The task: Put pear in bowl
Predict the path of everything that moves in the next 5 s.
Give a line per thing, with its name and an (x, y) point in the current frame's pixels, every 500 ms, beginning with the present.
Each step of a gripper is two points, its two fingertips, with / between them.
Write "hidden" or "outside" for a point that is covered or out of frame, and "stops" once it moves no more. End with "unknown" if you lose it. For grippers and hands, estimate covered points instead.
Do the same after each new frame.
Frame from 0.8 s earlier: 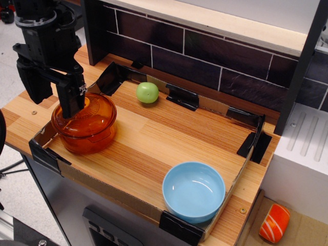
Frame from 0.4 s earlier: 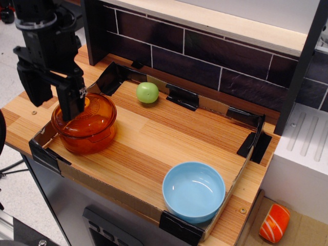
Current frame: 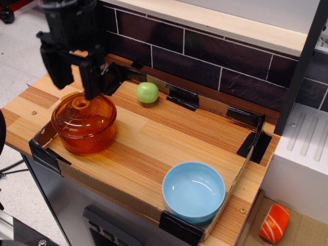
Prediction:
green pear: (147, 93) (148, 92) (149, 91) (149, 90) (149, 89) (148, 90) (150, 93) (157, 99) (165, 105) (184, 166) (187, 195)
black gripper: (64, 87)/(93, 97) (95, 93)/(128, 99) (127, 100)/(162, 102) (137, 104)/(173, 104) (130, 100)/(166, 99) (130, 96)/(162, 95) (135, 101)/(164, 100) (141, 106)/(172, 106) (147, 112)/(180, 113) (165, 172)/(200, 181) (171, 181)/(214, 195)

